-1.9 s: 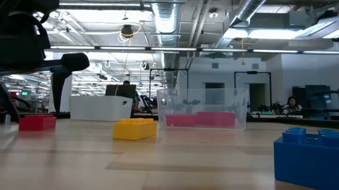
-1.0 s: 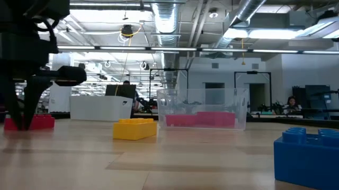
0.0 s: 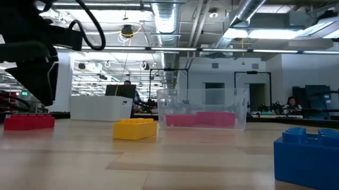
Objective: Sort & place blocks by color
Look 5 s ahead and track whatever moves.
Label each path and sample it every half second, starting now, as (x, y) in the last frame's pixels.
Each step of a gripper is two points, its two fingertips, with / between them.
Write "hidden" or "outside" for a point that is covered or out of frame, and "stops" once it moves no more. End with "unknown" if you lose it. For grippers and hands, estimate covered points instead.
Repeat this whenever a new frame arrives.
red block: (29, 122) (29, 122) (29, 123) (30, 123) (31, 123) (82, 93) (146, 55) (168, 58) (186, 87) (203, 121) (203, 121)
robot's left gripper: (54, 99)/(51, 104) (47, 89)/(49, 92) (44, 101)/(47, 95) (37, 111)/(43, 105) (32, 130)/(38, 130) (45, 121)/(44, 122) (146, 53)/(146, 48) (174, 71)/(176, 65) (183, 66)/(187, 52) (181, 44)/(182, 25) (120, 15)/outside

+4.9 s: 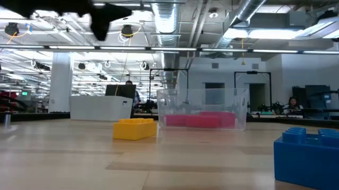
robot's left gripper: (134, 11)/outside (89, 14)/outside (64, 13)/outside outside outside outside (47, 5)/outside outside (51, 4)/outside (50, 4)/outside (48, 3)/outside
robot's right gripper: outside outside outside outside outside outside outside (126, 43)/(132, 50) (133, 121)/(130, 108) (139, 134)/(136, 122) (143, 119)/(136, 108)

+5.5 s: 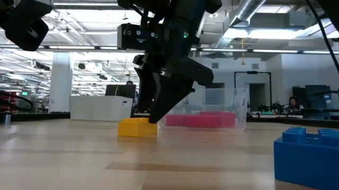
yellow block: (138, 127) (137, 127) (144, 122) (173, 103) hidden hidden hidden hidden hidden hidden hidden
blue block: (314, 159) (314, 159) (314, 159) (314, 159) (314, 159) (314, 159) (314, 159) (314, 159) (314, 159) (305, 159) (294, 159)
robot's left gripper: (48, 6)/outside outside outside outside outside outside outside outside outside outside outside
robot's right gripper: (153, 122)/(142, 110) (149, 134)/(139, 121) (149, 139)/(141, 128) (200, 93)/(196, 94) outside outside outside outside outside (300, 57)/(257, 81) outside/(295, 142)

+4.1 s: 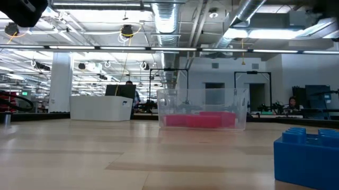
blue block: (314, 159) (303, 159) (292, 159) (271, 150) (210, 108) (149, 66) (83, 13) (67, 17) (64, 15) (62, 13) (79, 20)
robot's left gripper: outside outside outside outside outside outside outside outside (72, 1)/outside (73, 1)/outside (76, 0)/outside
robot's right gripper: outside (311, 77)/(256, 92) outside/(293, 143) (327, 163)/(251, 137) (292, 174)/(262, 159) (176, 99)/(178, 96) (77, 18)/(93, 25) (54, 10)/(73, 22) (50, 8)/(70, 20) (47, 2)/(66, 16) (46, 0)/(79, 24)

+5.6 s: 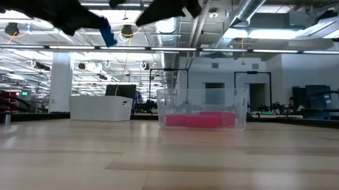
blue block: (106, 32) (110, 63) (112, 81) hidden hidden hidden hidden hidden hidden hidden hidden
robot's left gripper: (107, 25)/(107, 23) (111, 66)/(114, 65) (108, 85)/(116, 82) (119, 30)/(120, 20) outside outside (87, 14)/(87, 14) (92, 33)/(92, 33) (90, 35)/(90, 35) (88, 41)/(88, 41) (89, 49)/(89, 49)
robot's right gripper: (110, 4)/(137, 23) (112, 6)/(139, 25) (110, 3)/(137, 22) (130, 4)/(149, 18) (182, 1)/(187, 9) (228, 21)/(229, 24) (246, 16)/(246, 16) (260, 36)/(260, 36) (262, 51)/(262, 51) (261, 54)/(261, 55) (261, 54)/(261, 55)

